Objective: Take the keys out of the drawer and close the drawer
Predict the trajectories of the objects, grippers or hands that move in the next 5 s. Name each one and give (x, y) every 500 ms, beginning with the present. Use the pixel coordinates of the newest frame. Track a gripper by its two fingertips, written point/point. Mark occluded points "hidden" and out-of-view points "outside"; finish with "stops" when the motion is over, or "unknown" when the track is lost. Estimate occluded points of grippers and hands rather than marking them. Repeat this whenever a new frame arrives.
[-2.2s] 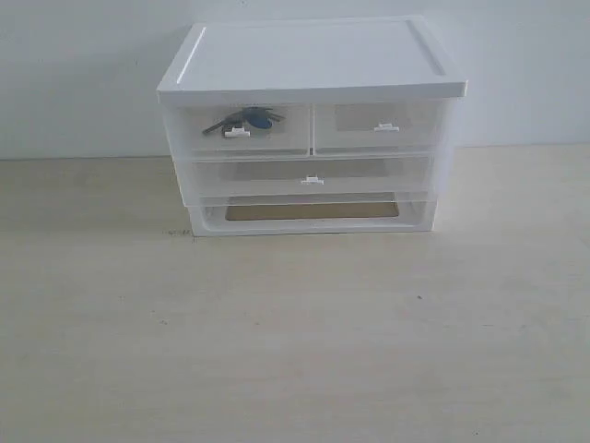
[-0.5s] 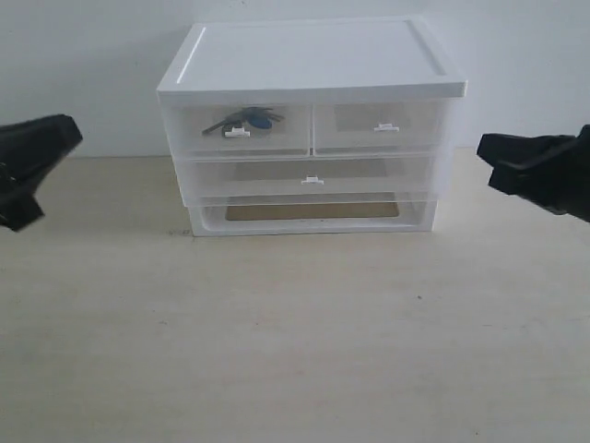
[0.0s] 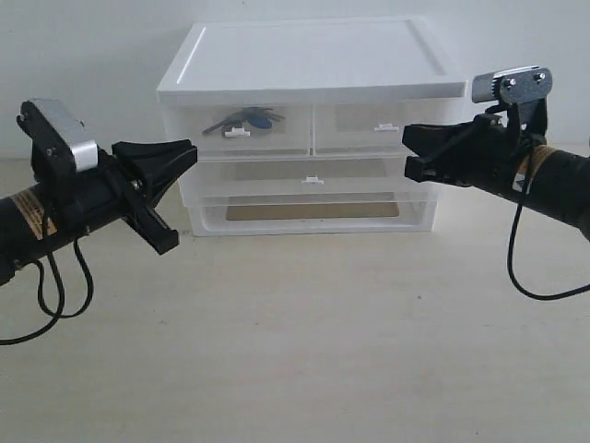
bunch of keys with blue fob: (245, 121) (245, 121) (245, 121) (245, 121) (245, 121) (244, 131) (243, 141) (242, 151) (241, 155) stops
small clear plastic drawer: (243, 122) (243, 122) (243, 122) (243, 122) (243, 122) (241, 132) (238, 142) (236, 151) (236, 154) stops
robot's left gripper: (192, 147)/(195, 150) (203, 135)/(205, 138) (233, 128)/(244, 170) (241, 116)/(252, 154) (244, 130)/(245, 135) (245, 137)/(246, 141) (245, 157)/(246, 161) (237, 174)/(238, 178) (247, 176)/(248, 180) (242, 182)/(243, 187) (246, 162)/(259, 213)
robot's right gripper: (406, 135)/(406, 135) (418, 130)/(418, 130) stops

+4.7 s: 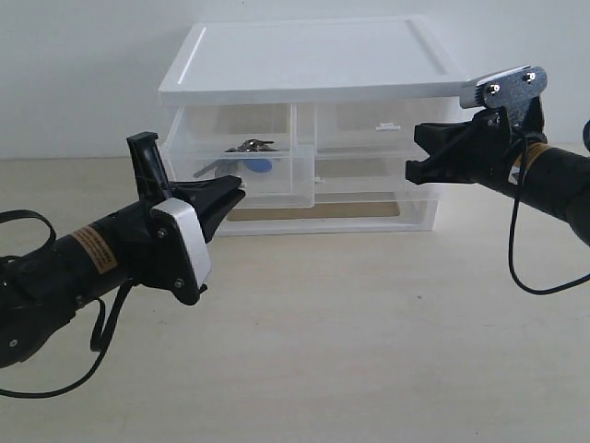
robot's left gripper: (241, 184)/(242, 188) (249, 176)/(262, 238) (233, 157)/(241, 176) (119, 167)/(124, 171) (61, 197)/(66, 203) (53, 192)/(59, 198) outside outside outside outside outside

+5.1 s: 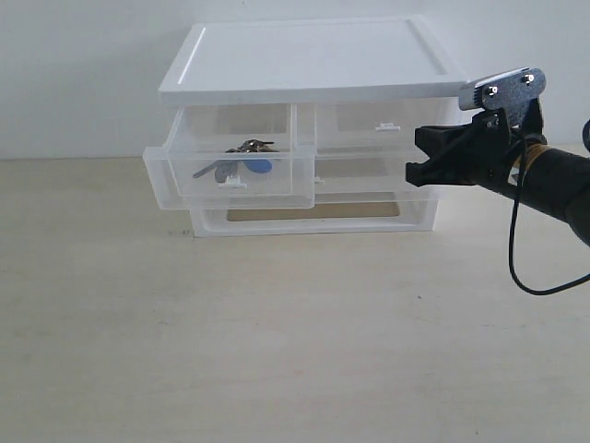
robot's right gripper: (420, 135)/(420, 135) (420, 135)/(420, 135) (420, 135)/(420, 135) (420, 135)/(420, 135) (413, 141)/(414, 141) (395, 119)/(395, 119) (305, 46)/(305, 46) (238, 24)/(289, 7) outside (265, 91)/(322, 53) (218, 143)/(265, 108)

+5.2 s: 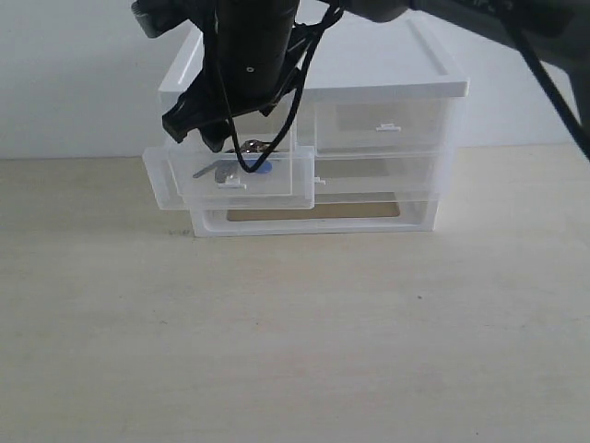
bunch of keys with blue fob: (241, 160) (241, 160) (241, 160) (241, 160) (240, 161) (237, 160) (238, 164) (242, 180) (246, 199) stops
small clear plastic drawer: (235, 158) (235, 158) (235, 158) (235, 158) (234, 159) (230, 158) (230, 161) (234, 173) (239, 186) stops
white plastic drawer cabinet: (312, 127) (312, 127) (312, 127) (312, 127) (312, 127) (312, 127) (313, 128) (318, 130) (324, 132) stops
robot's right gripper: (213, 147)/(259, 112) (214, 158)/(256, 123) (225, 132)/(251, 109) (185, 162)/(213, 122) (213, 190)/(229, 154) (218, 173)/(220, 167) (218, 164)/(220, 158) (218, 192)/(219, 187) (228, 213)/(229, 208) (239, 230)/(240, 223) (243, 238)/(253, 196)

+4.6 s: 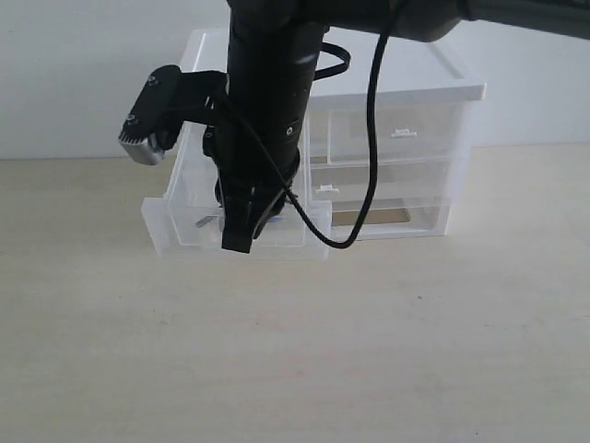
bunch of keys with blue fob: (248, 203) (248, 203) (239, 195) (236, 192) (237, 193) (237, 193) (237, 193) (237, 193) (239, 192) (237, 160) (213, 64)
small clear plastic drawer: (242, 190) (242, 190) (232, 182) stops
robot's right gripper: (243, 238)/(248, 218) (241, 221)/(252, 178) (232, 106)/(233, 106) (254, 110)/(255, 110) (316, 103)/(316, 103) (217, 121)/(253, 89) (217, 170)/(249, 143) (225, 196)/(256, 169) (236, 192)/(253, 177) (233, 161)/(248, 144) (221, 15)/outside

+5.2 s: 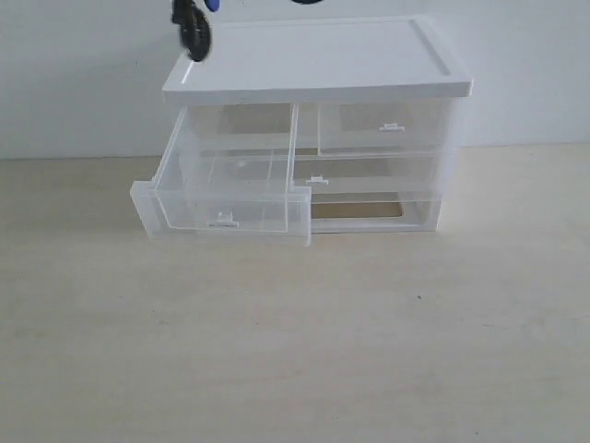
bunch of keys with blue fob: (195, 17) (184, 80) (387, 257) (407, 304) (368, 283) (337, 286) (327, 292) (326, 302) stops
small clear plastic drawer: (230, 179) (230, 179) (230, 179) (230, 179) (230, 179) (223, 178) (217, 176) stops
robot's right gripper: outside (192, 37)/(223, 1) (390, 216)/(418, 183) (413, 304)/(440, 282) (371, 287)/(393, 272) (332, 275)/(352, 262) (307, 268)/(345, 245) (360, 231)/(361, 231) (427, 109)/(428, 109) outside outside

